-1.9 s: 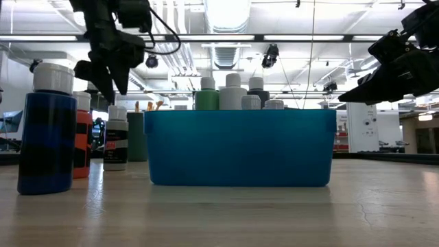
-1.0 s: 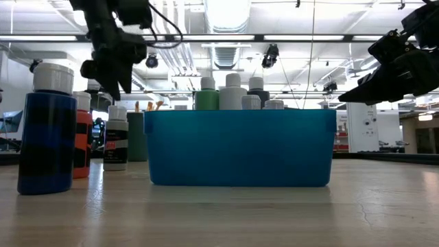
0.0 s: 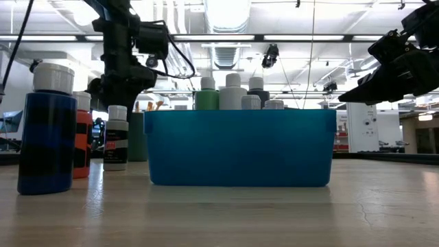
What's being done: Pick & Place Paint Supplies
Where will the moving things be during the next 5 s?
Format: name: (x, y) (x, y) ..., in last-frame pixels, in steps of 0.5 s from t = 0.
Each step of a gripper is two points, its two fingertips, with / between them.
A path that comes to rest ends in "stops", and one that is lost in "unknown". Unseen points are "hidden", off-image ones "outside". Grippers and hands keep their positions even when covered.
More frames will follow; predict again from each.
robot's left gripper: (116, 124)/(126, 122) (116, 128)/(126, 126) (118, 127)/(124, 127) (118, 127)/(124, 126) (119, 127)/(126, 126) (117, 128)/(124, 126) (114, 128)/(121, 126) (117, 128)/(125, 126) (118, 128)/(125, 126) (119, 127)/(124, 126) (112, 120)/(117, 119)

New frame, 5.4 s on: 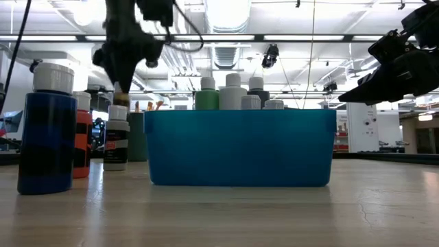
small yellow paint bottle: (121, 110) (139, 67) (164, 80) (190, 94) (201, 110) (201, 128) (202, 140) stops
robot's left gripper: (120, 97)/(124, 95) (134, 54)/(140, 49) (173, 60)/(179, 55) (196, 70)/(202, 66) (199, 88)/(207, 85) (198, 109)/(207, 108) (200, 117)/(208, 116) (199, 117)/(211, 116) (196, 113)/(209, 112) (198, 96)/(211, 93) (174, 62)/(185, 59)

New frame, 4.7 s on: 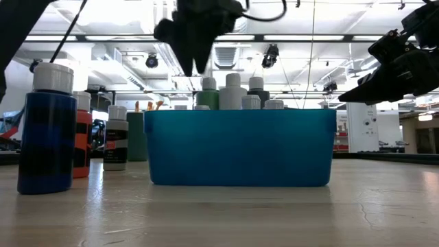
robot's left gripper: (189, 77)/(201, 74) (166, 57)/(176, 52) (134, 62)/(142, 58) (131, 68)/(139, 64) (131, 64)/(140, 61) (111, 83)/(114, 81) (115, 75)/(110, 70) (125, 87)/(125, 83) (115, 88)/(124, 82) (110, 98)/(122, 93) (112, 108)/(125, 104)

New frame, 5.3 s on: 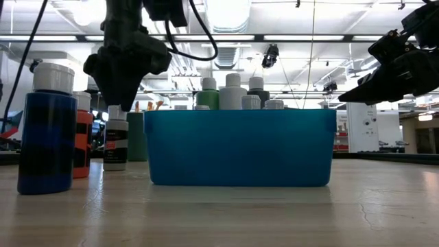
small white paint bottle with black label: (116, 139) (116, 139) (116, 139) (115, 139) (116, 139) (117, 139) (123, 125) (137, 95) (167, 71) (194, 81) (209, 103)
robot's left gripper: (114, 113)/(127, 110) (116, 119)/(128, 117) (114, 122)/(125, 122) (114, 122)/(121, 122) (117, 122)/(123, 121) (118, 122)/(124, 121) (121, 109)/(128, 107) (126, 83)/(136, 79) (157, 53)/(167, 47) (187, 62)/(198, 55) (196, 88)/(208, 83)

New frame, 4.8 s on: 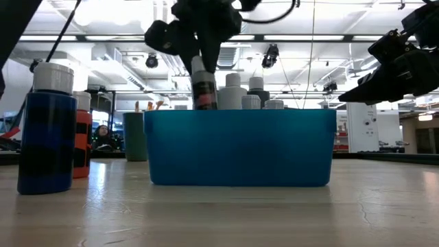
small white paint bottle with black label: (205, 93) (216, 119) (222, 136) (224, 139) stops
robot's left gripper: (195, 75)/(208, 69) (206, 100)/(218, 96) (213, 113)/(226, 110) (215, 117)/(229, 114) (213, 117)/(231, 113) (212, 108)/(235, 102) (215, 78)/(237, 70) (212, 78)/(234, 72) (212, 79)/(234, 72) (194, 69)/(212, 63) (171, 44)/(189, 36)

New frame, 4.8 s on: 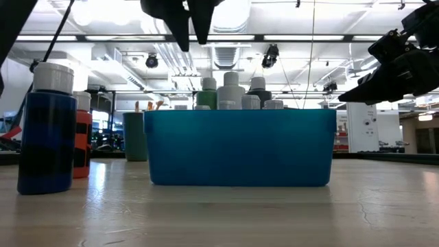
robot's left gripper: (184, 51)/(200, 44) (123, 55)/(142, 49) (100, 60)/(117, 54) (114, 62)/(129, 53) (96, 60)/(94, 51) (96, 66)/(108, 59) (63, 72)/(88, 67) (71, 89)/(101, 83) (67, 101)/(97, 95) (58, 113)/(89, 108) (68, 114)/(92, 110)

